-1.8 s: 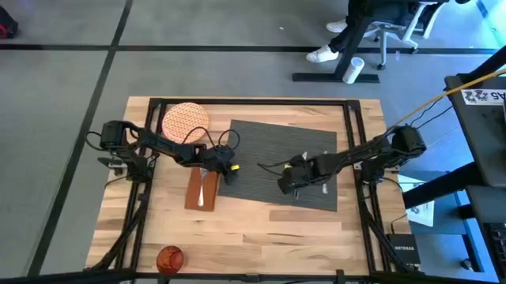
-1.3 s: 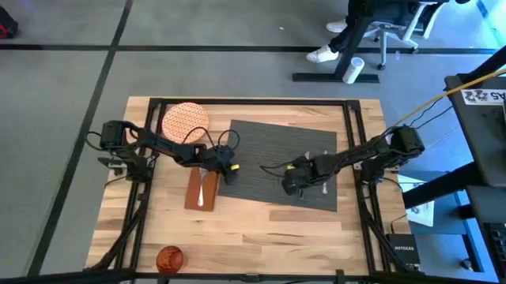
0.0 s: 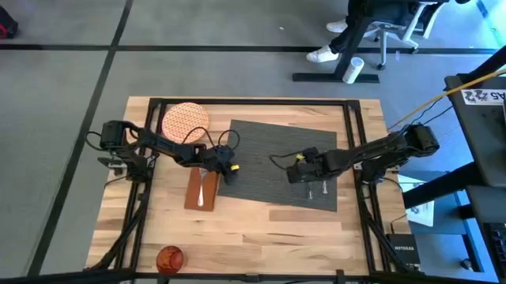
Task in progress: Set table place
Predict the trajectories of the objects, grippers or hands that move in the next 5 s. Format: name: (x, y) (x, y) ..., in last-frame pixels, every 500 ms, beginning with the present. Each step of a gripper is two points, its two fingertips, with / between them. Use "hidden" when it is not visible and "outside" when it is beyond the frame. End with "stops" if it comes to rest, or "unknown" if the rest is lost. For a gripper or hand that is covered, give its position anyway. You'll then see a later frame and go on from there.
gray placemat: (281, 165) (281, 165) (281, 165) (281, 165) (281, 165) (281, 165) (281, 165) (281, 165) (280, 168) (279, 173) (278, 175)
left gripper: (239, 166)/(237, 168) (239, 168)/(237, 169) (238, 170)/(236, 172) (238, 170)/(236, 172) (238, 170)/(236, 172) (238, 170)/(237, 171) (240, 169)/(238, 171) (238, 166)/(236, 168) (232, 164)/(230, 166) (224, 164)/(222, 166) (215, 171)/(213, 173)
right gripper: (296, 159)/(298, 155) (292, 148)/(293, 146) (292, 144)/(293, 142) (294, 147)/(296, 144) (296, 145)/(297, 142) (302, 145)/(303, 142) (298, 150)/(300, 147) (280, 164)/(282, 161) (276, 180)/(277, 177) (278, 195)/(278, 192) (278, 200)/(279, 197)

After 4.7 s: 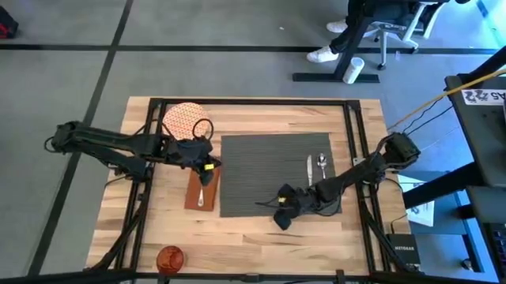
left gripper: (221, 163)/(219, 166) (211, 176)/(209, 178) (201, 189)/(199, 191) (192, 195)/(191, 197) (194, 201)/(192, 203) (201, 207)/(199, 208) (209, 215)/(207, 216) (211, 216)/(210, 218) (214, 216)/(212, 218) (216, 217)/(215, 219) (219, 219)/(217, 220)
right gripper: (278, 201)/(279, 198) (278, 199)/(278, 196) (277, 197)/(277, 195) (277, 199)/(277, 197) (276, 200)/(277, 197) (274, 200)/(274, 198) (273, 199)/(274, 196) (270, 201)/(271, 199) stops

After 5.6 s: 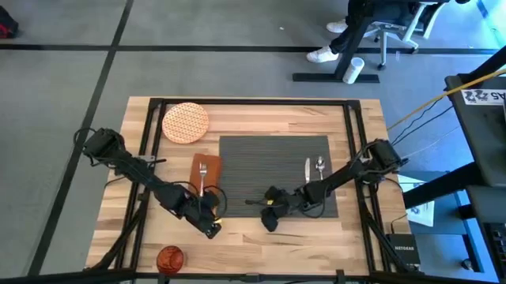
orange patterned plate: (185, 123) (185, 123) (185, 123) (185, 123) (185, 123) (185, 123) (184, 123) (184, 121) (185, 125) (187, 132) (187, 133)
left gripper: (221, 220)/(220, 222) (224, 193)/(220, 196) (221, 161)/(210, 165) (222, 155)/(207, 159) (218, 153)/(201, 157) (217, 152)/(199, 156) (212, 153)/(194, 155) (210, 151)/(192, 153) (214, 151)/(196, 155) (221, 155)/(203, 159) (221, 150)/(204, 153)
right gripper: (266, 204)/(267, 201) (255, 205)/(256, 202) (254, 181)/(255, 178) (277, 153)/(277, 149) (310, 146)/(311, 142) (330, 135)/(331, 131) (332, 133)/(332, 129) (333, 130)/(334, 127) stops

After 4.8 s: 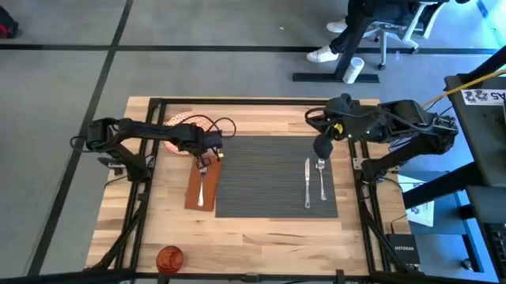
left gripper: (222, 156)/(204, 159) (218, 140)/(204, 144) (204, 104)/(191, 113) (198, 95)/(185, 105) (199, 98)/(185, 108) (201, 97)/(188, 106) (205, 94)/(191, 105) (209, 92)/(194, 103) (216, 109)/(198, 117) (205, 143)/(185, 144) (203, 174)/(184, 168)
right gripper: (334, 128)/(335, 125) (334, 129)/(335, 125) (334, 129)/(335, 125) (334, 129)/(335, 126) (334, 129)/(335, 126) (334, 129)/(335, 126) (334, 129)/(335, 126) (334, 129)/(335, 126) (334, 130)/(335, 127) (335, 133)/(336, 130) (328, 136)/(328, 133)

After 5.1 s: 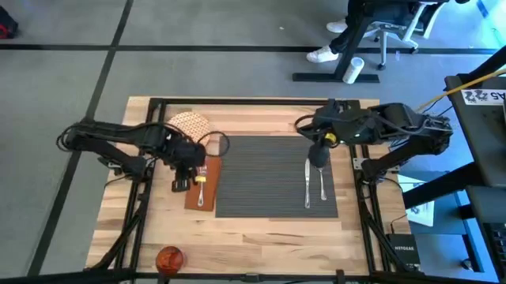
red translucent cup: (170, 260) (170, 260) (170, 260) (170, 260) (169, 261) (164, 258) (175, 230) (204, 189) (237, 150) (248, 137) (245, 141)
left gripper: (202, 180)/(184, 172) (188, 210)/(172, 200) (181, 238)/(167, 224) (173, 266)/(163, 248) (174, 273)/(161, 257) (171, 270)/(158, 253) (187, 238)/(169, 223) (218, 189)/(197, 184) (249, 140)/(229, 145) (262, 124)/(241, 132) (261, 129)/(241, 136)
right gripper: (326, 137)/(327, 134) (303, 151)/(304, 148) (306, 151)/(306, 148) (309, 151)/(309, 148) (309, 151)/(310, 148) (312, 150)/(312, 147) (330, 142)/(330, 139) (343, 136)/(344, 132) (348, 133)/(349, 130) stops

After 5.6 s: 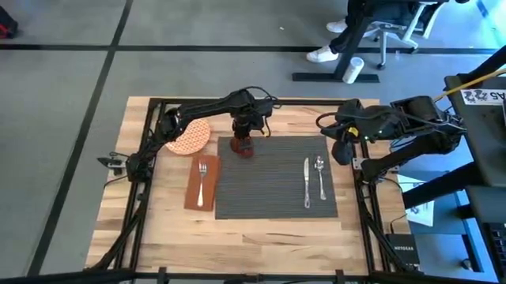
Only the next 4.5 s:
left gripper: (261, 136)/(240, 140) (266, 138)/(243, 142) (266, 139)/(243, 142) (247, 121)/(231, 124) (228, 103)/(218, 106) (212, 99)/(206, 102) (206, 101)/(201, 105) stops
right gripper: (349, 132)/(350, 129) (349, 132)/(350, 129) (349, 132)/(350, 129) (334, 130)/(334, 127) (318, 128)/(319, 125) (295, 129)/(296, 126) (284, 130)/(285, 127) (274, 122)/(280, 124) (259, 121)/(269, 130) (247, 133)/(260, 142)

